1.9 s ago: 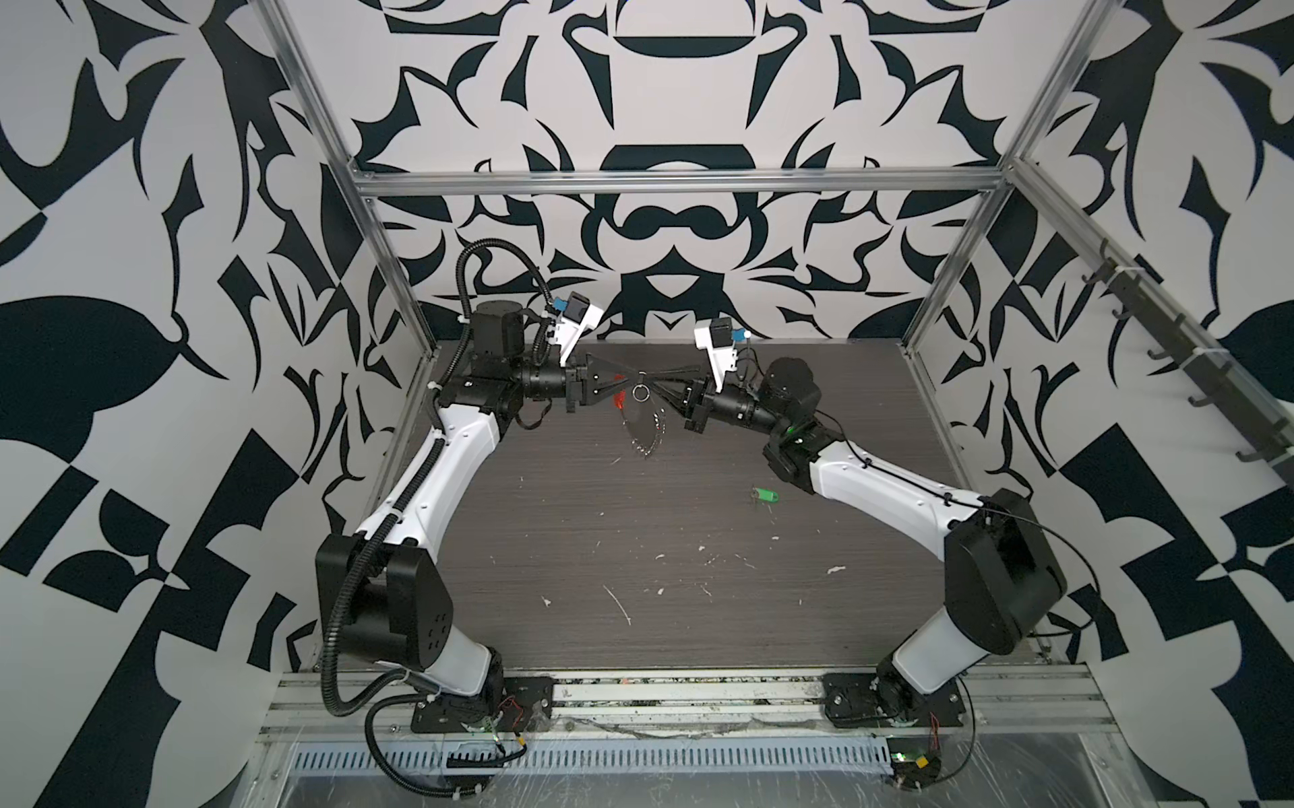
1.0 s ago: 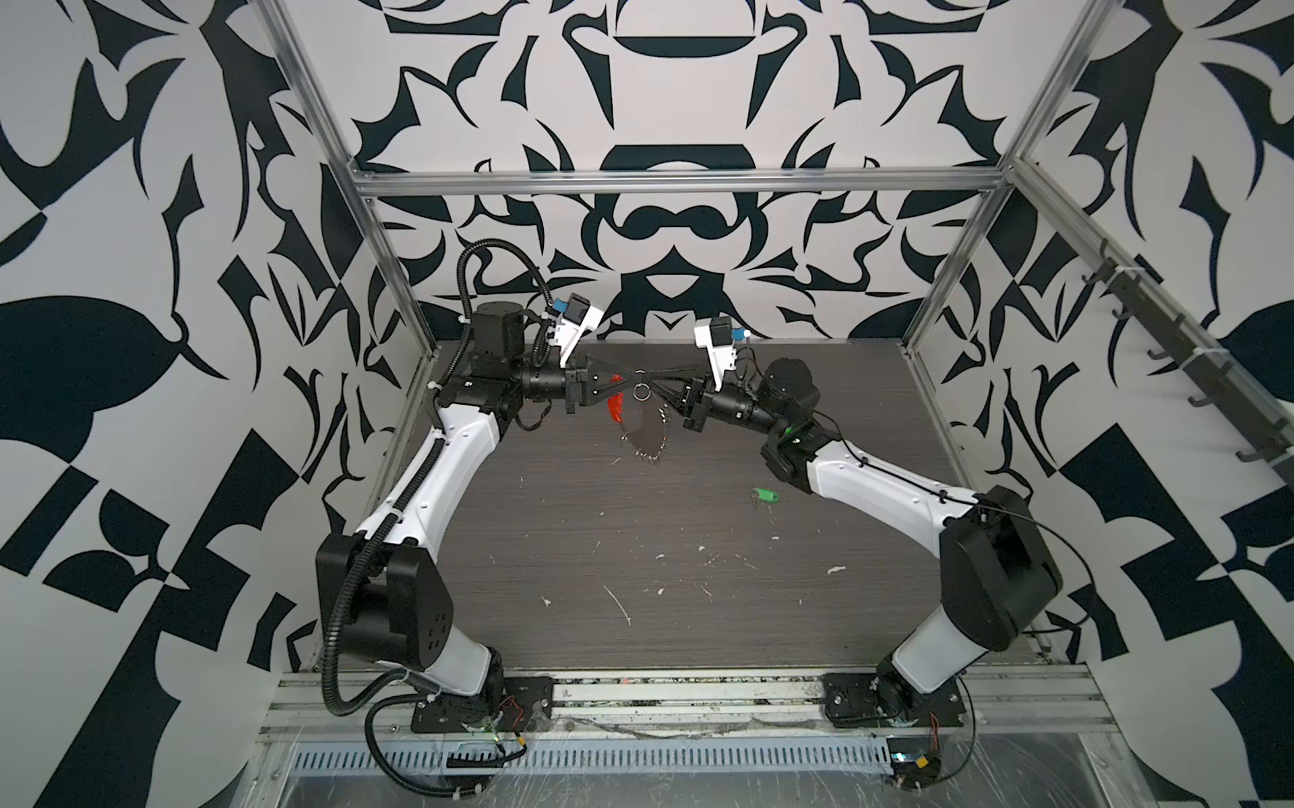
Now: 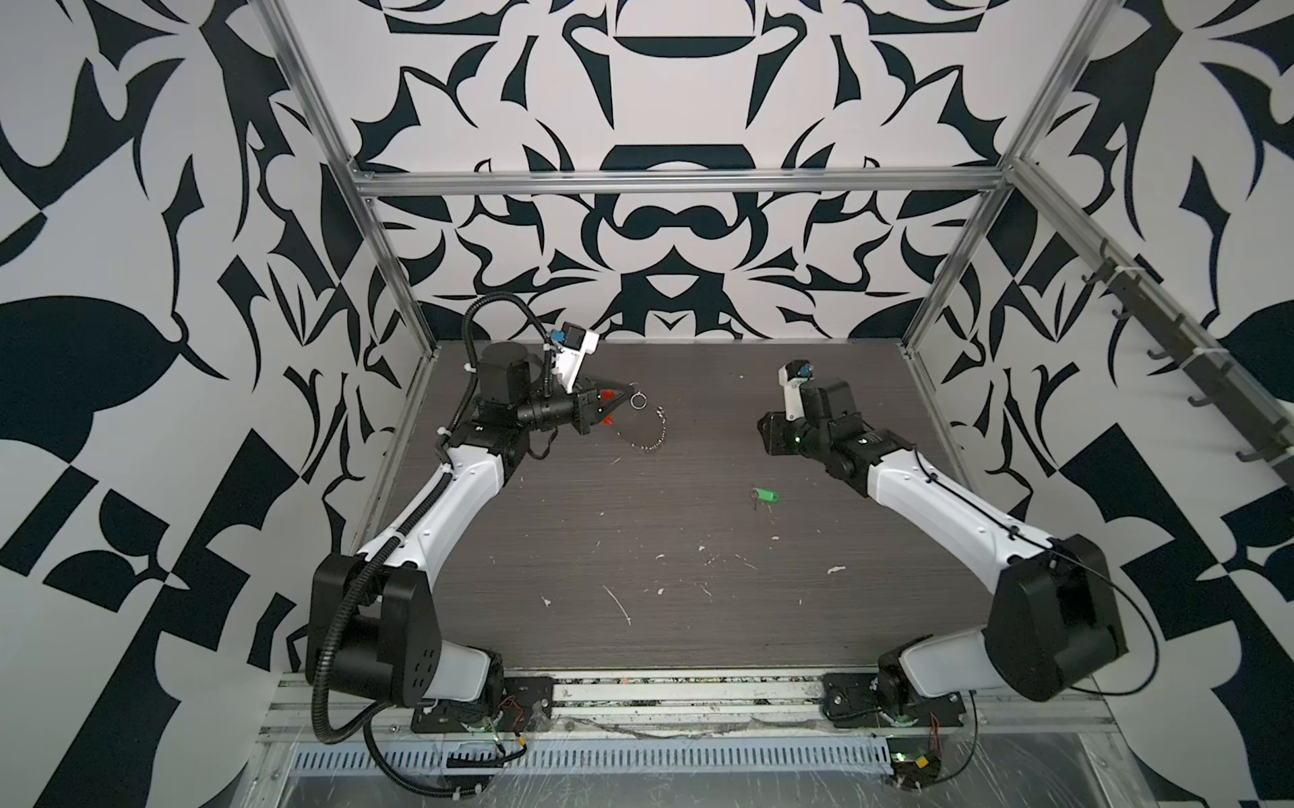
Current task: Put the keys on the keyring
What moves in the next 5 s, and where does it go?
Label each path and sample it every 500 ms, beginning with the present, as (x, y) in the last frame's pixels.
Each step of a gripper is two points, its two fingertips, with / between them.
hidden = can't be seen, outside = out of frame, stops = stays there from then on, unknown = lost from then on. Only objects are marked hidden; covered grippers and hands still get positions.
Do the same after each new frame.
robot's right gripper: (760, 426)/(778, 426) (760, 467)/(771, 466) (747, 481)/(757, 479) (750, 489)/(760, 487) (750, 487)/(758, 485) (749, 491)/(757, 489) stops

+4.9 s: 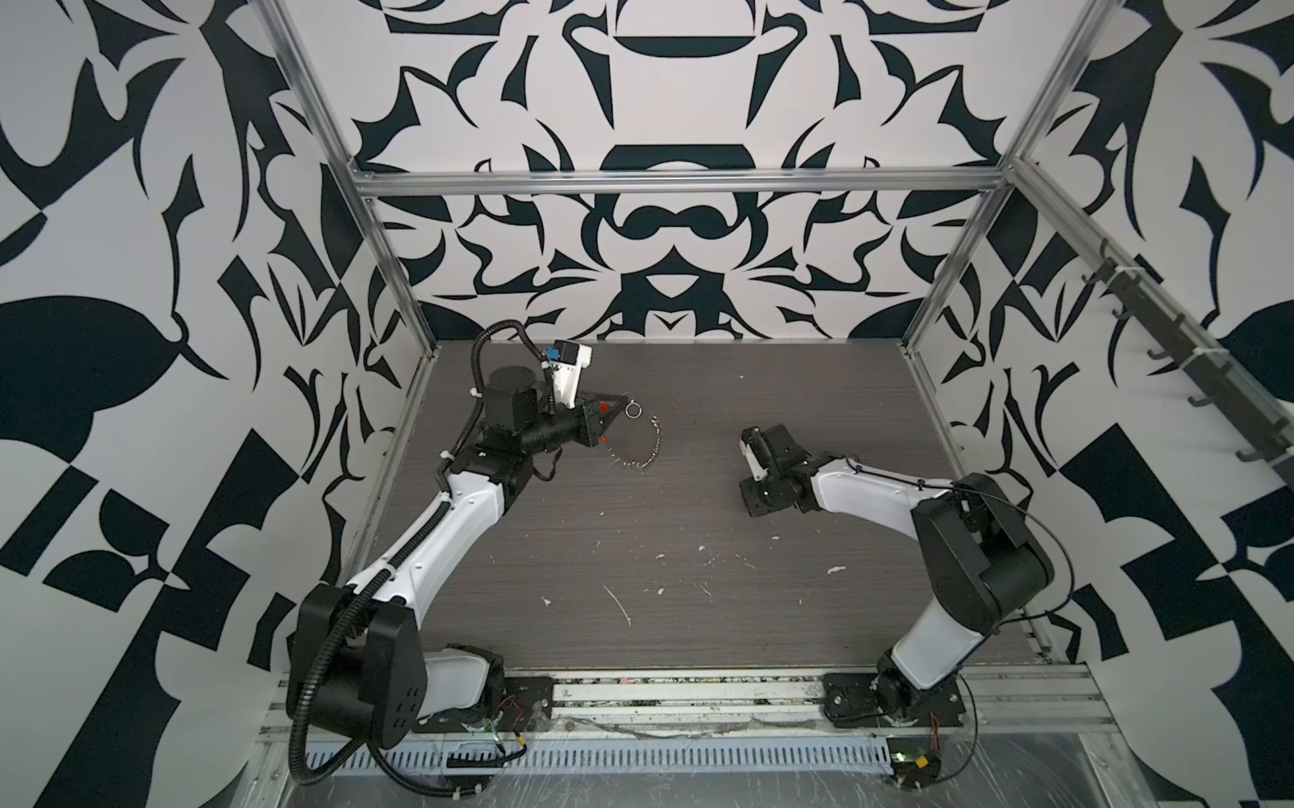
metal keyring plate with rings: (631, 432) (640, 431) (649, 429) (661, 433) (678, 445) stops
key with red tag: (605, 410) hidden hidden hidden hidden (660, 414) (660, 414) (661, 430) stops
key with green tag: hidden hidden hidden (704, 445) (700, 431) (695, 419) (691, 420) (688, 421) (687, 418) (687, 411) (686, 423)
robot's left gripper: (625, 399)/(625, 399) (625, 401)/(625, 401) (628, 392)/(628, 392) (659, 395)/(659, 395) (672, 408)/(672, 408) (679, 413)/(679, 413) stops
robot's right gripper: (754, 498)/(760, 496) (756, 498)/(756, 498) (726, 452)/(726, 452) (711, 433)/(711, 433) (706, 422)/(706, 422) (696, 418)/(697, 418) (692, 411)/(692, 411) (688, 409)/(688, 409) (684, 414)/(684, 414) (689, 420)/(689, 420) (693, 427)/(693, 427)

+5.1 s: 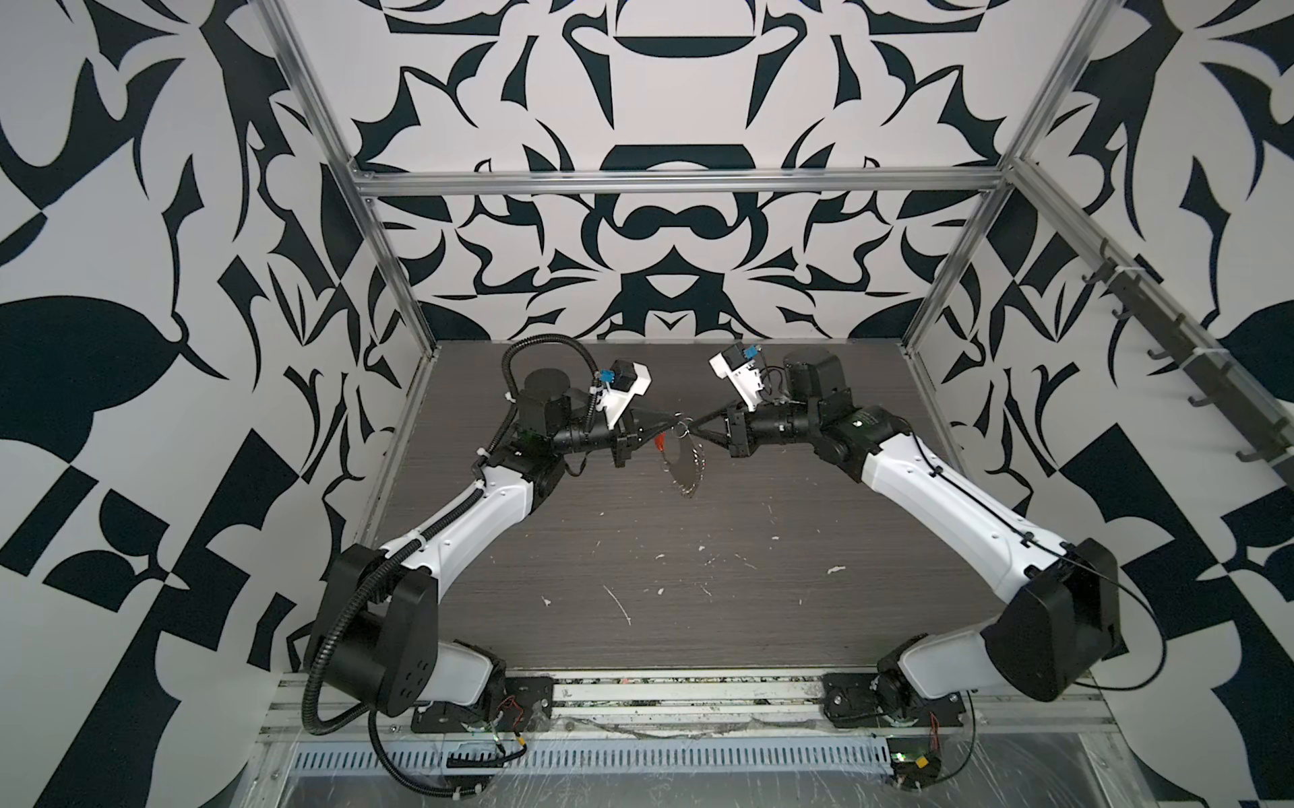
key with red tag: (659, 438) (667, 410) (665, 408) (659, 440) (662, 440) (663, 428) (663, 418) (662, 420) (655, 429) (653, 422) (659, 405)

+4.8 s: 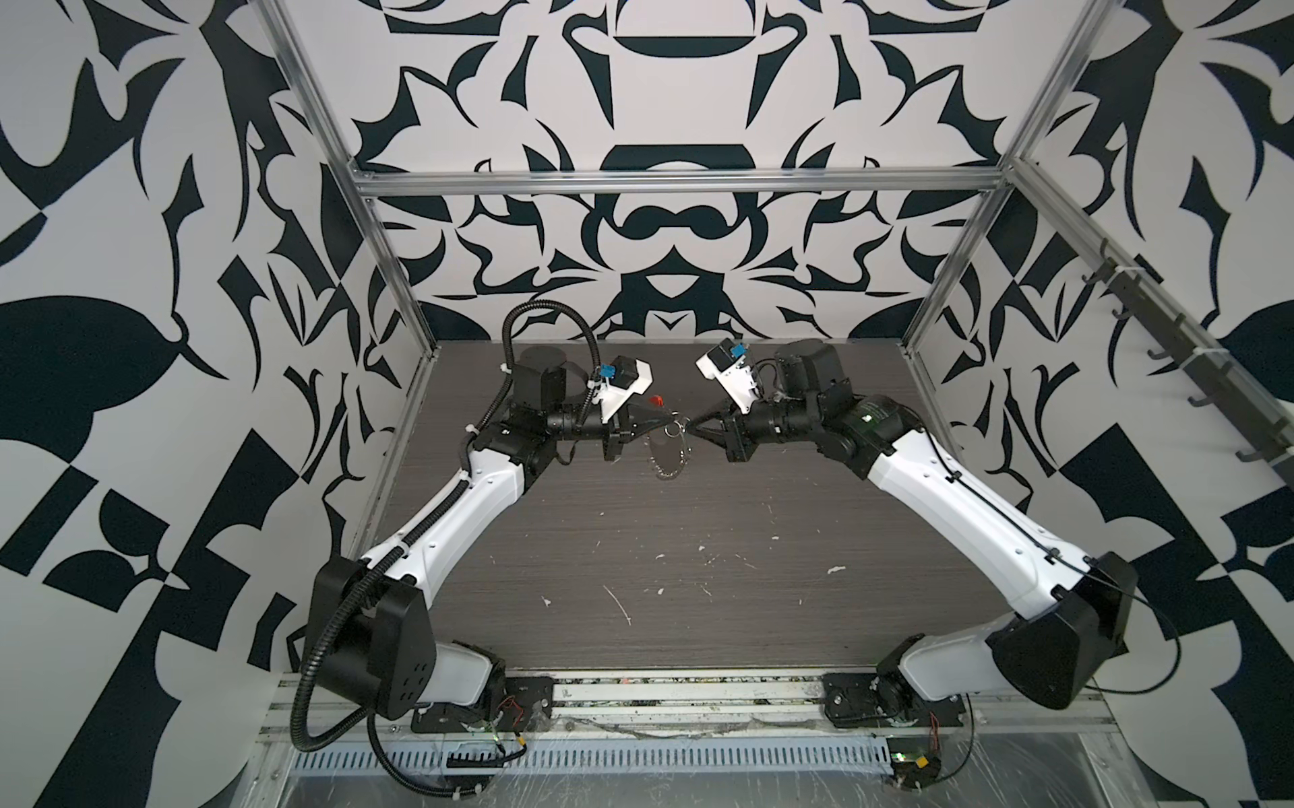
key with red tag: (657, 404) (662, 406) (664, 410) (659, 420) (663, 410) (662, 416) (659, 422) (654, 428) stops

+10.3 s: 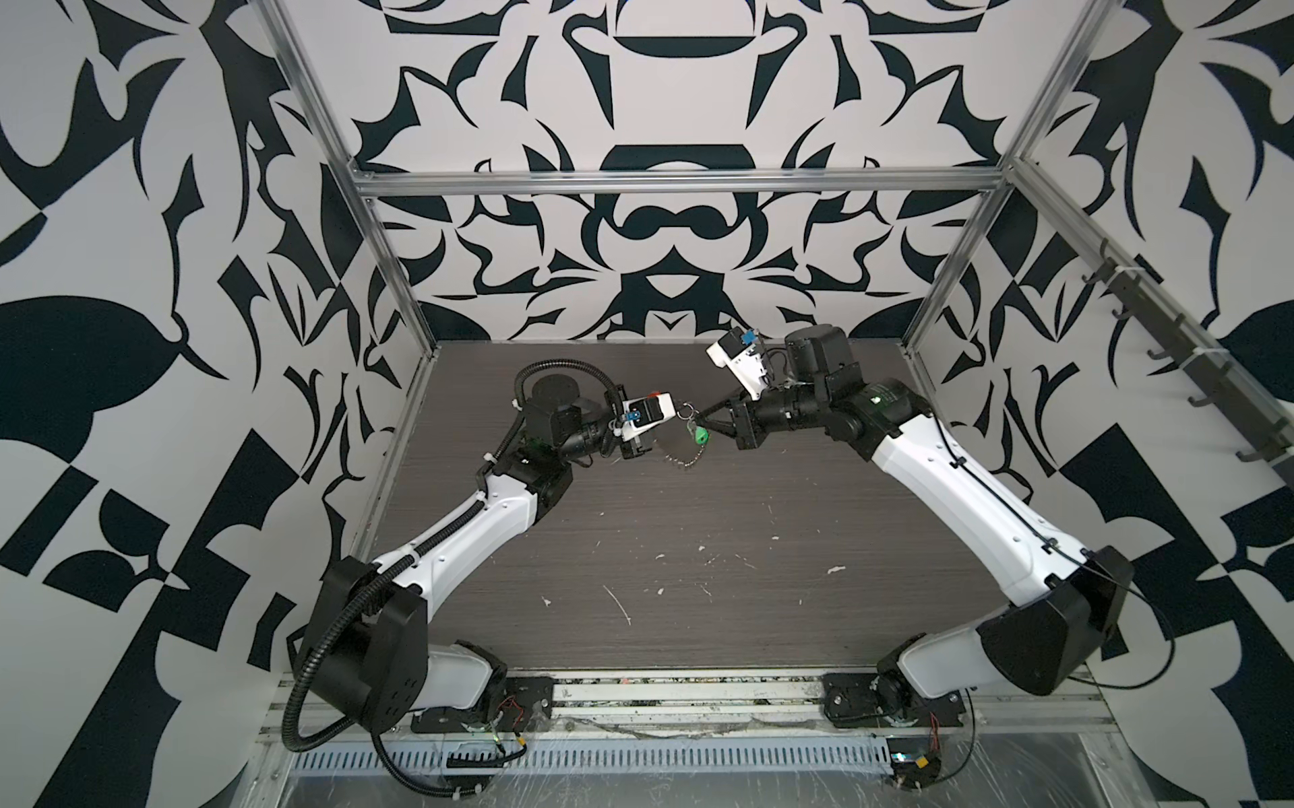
key with red tag: (651, 400) (653, 398) (659, 430) hidden hidden hidden (661, 394) (663, 398) (676, 390) (671, 382) (668, 405)
key with green tag: (700, 430) (687, 426) (681, 426) (683, 426) (685, 425) (687, 424) (715, 400) (718, 414) (734, 437) (740, 472) (748, 482)
robot's left gripper: (684, 404)/(684, 404) (685, 406)/(685, 406) (685, 409)/(685, 409) (684, 407)/(684, 407) (683, 406)/(683, 406) (683, 406)/(683, 406) (683, 406)/(683, 406) (685, 405)/(685, 405) (692, 399)/(692, 399) (693, 389)/(693, 389) (686, 375)/(686, 375)
robot's right gripper: (698, 419)/(698, 419) (694, 414)/(694, 414) (692, 410)/(692, 410) (696, 409)/(696, 409) (698, 407)/(698, 407) (698, 407)/(698, 407) (715, 403)/(715, 403) (728, 401)/(729, 401) (748, 435)/(748, 435) (753, 469)/(753, 469) (754, 488)/(755, 488)

